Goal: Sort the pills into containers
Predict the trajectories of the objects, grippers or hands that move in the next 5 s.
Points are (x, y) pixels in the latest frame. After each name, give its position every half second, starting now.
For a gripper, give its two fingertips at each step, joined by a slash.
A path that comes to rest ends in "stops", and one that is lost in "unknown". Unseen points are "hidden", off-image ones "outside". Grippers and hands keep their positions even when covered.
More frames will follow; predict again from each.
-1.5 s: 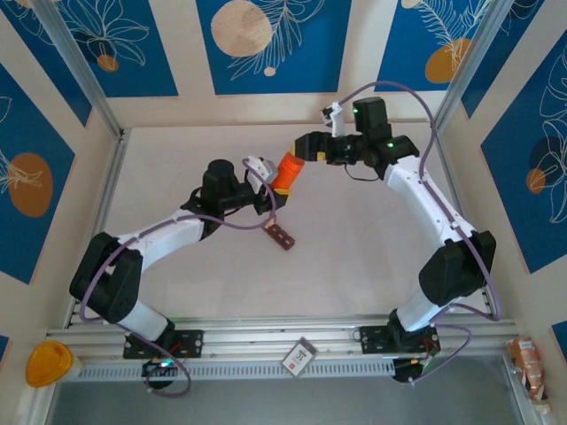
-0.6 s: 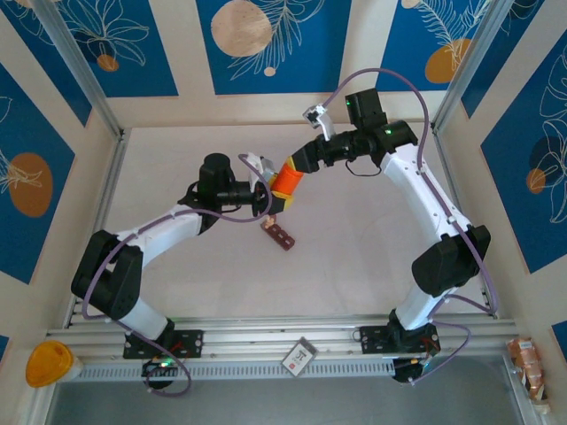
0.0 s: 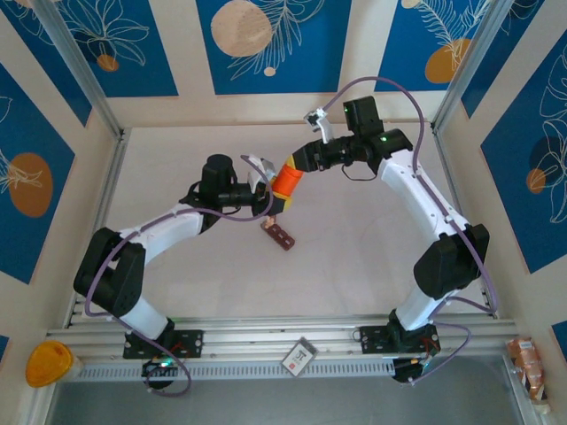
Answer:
orange pill bottle: (287, 179) (285, 176) (283, 173) (284, 173) (284, 173) (283, 174) (289, 169) (291, 171) (297, 173) (315, 178) (331, 185)
robot's left gripper: (286, 187)/(291, 198) (280, 188)/(287, 199) (284, 178)/(290, 191) (288, 178)/(293, 191) (288, 180)/(293, 192) (284, 181)/(291, 192) (291, 177)/(297, 189) (296, 179)/(300, 192) (295, 181)/(299, 193) (269, 175)/(285, 199) (239, 175)/(265, 195)
robot's right gripper: (288, 163)/(295, 160) (279, 162)/(289, 161) (292, 156)/(308, 154) (288, 163)/(301, 158) (287, 161)/(294, 158) (281, 160)/(292, 161) (302, 150)/(319, 148) (286, 173)/(299, 165) (287, 166)/(295, 161) (317, 170)/(329, 170) (326, 178)/(340, 179)

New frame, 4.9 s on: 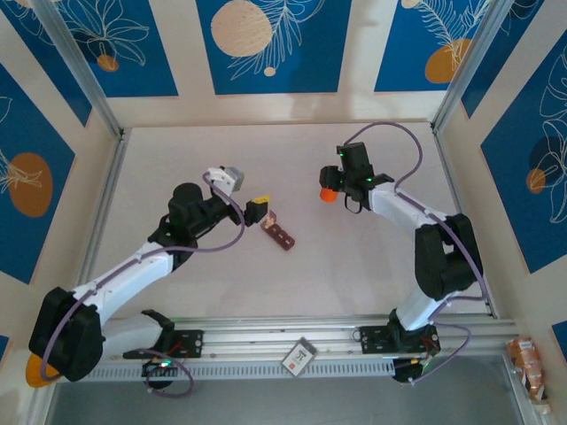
brown pill organizer: (278, 235) (278, 235) (278, 235) (278, 235) (278, 234) (279, 232) (282, 226) stops
robot's left gripper: (243, 175)/(268, 195) (224, 174)/(254, 187) (221, 177)/(251, 188) (218, 178)/(249, 187) (214, 168)/(246, 173) (213, 169)/(245, 174) (216, 172)/(247, 177) (226, 174)/(255, 179) (237, 183)/(265, 188) (248, 189)/(271, 193) (250, 191)/(266, 195)
robot's right gripper: (326, 175)/(340, 176) (325, 179)/(340, 180) (323, 176)/(348, 179) (296, 196)/(320, 190) (281, 253)/(304, 239) (289, 245)/(312, 233) (299, 230)/(322, 222) (291, 222)/(312, 219) (293, 225)/(307, 225) (295, 216)/(304, 217) (291, 214)/(298, 215)

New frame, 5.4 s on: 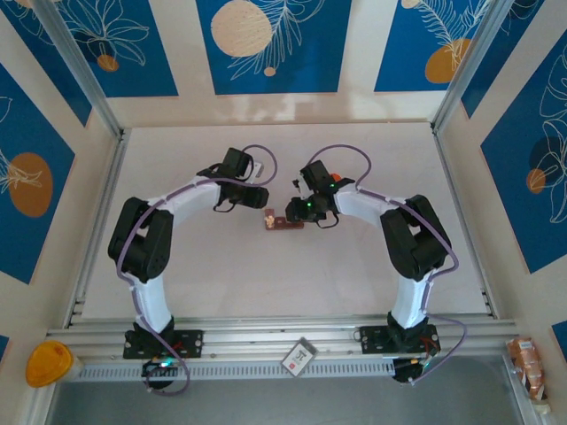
robot's left gripper: (248, 195)/(263, 199) (251, 198)/(265, 202) (256, 208)/(268, 212) (257, 203)/(272, 208) (255, 194)/(272, 199) (256, 204)/(269, 209) (261, 214)/(270, 218) (264, 219)/(271, 222) (264, 219)/(271, 223) (256, 195)/(273, 203) (238, 187)/(266, 195)

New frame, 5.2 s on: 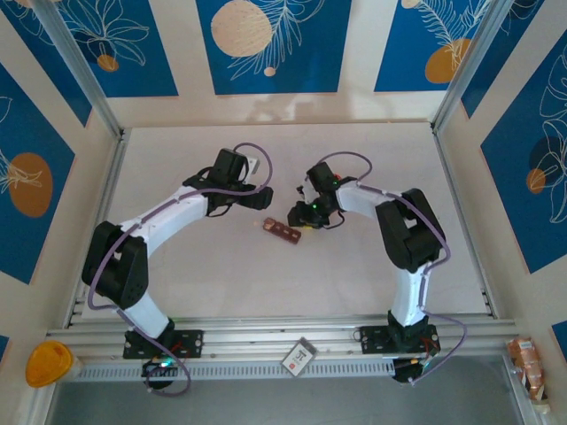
brown pill organizer: (282, 231) (282, 232) (282, 232) (282, 224) (278, 227) (281, 224) (284, 220) stops
robot's left gripper: (238, 187)/(266, 195) (234, 185)/(263, 193) (230, 184)/(258, 191) (229, 186)/(258, 192) (231, 185)/(259, 191) (231, 185)/(259, 191) (237, 191)/(264, 199) (246, 198)/(271, 210) (248, 204)/(266, 213) stops
robot's right gripper: (290, 225)/(300, 226) (279, 235)/(299, 229) (280, 240)/(296, 230) (284, 237)/(293, 232) (278, 246)/(296, 233) (305, 232)/(326, 227) (300, 208)/(316, 209) (294, 222)/(311, 221) (294, 223)/(310, 223) (293, 218)/(310, 218) (293, 217)/(309, 217)

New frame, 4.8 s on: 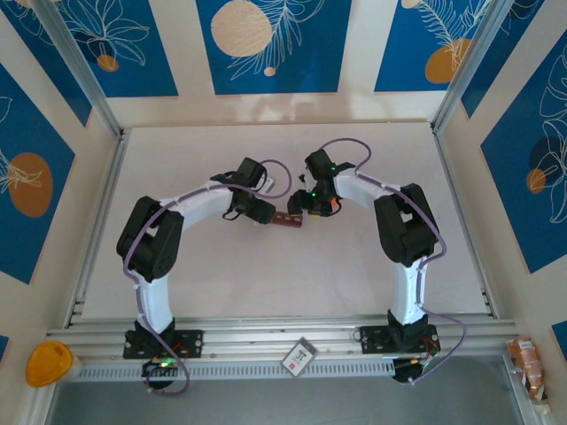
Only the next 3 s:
robot's left gripper: (250, 205)/(268, 215) (251, 207)/(269, 217) (251, 208)/(269, 218) (251, 207)/(271, 219) (251, 167)/(279, 181) (176, 179)/(211, 185) (174, 216)/(205, 221)
robot's right gripper: (292, 213)/(309, 214) (293, 217)/(309, 217) (293, 217)/(309, 218) (293, 217)/(309, 218) (286, 190)/(308, 191) (360, 158)/(389, 169) (366, 201)/(396, 206)

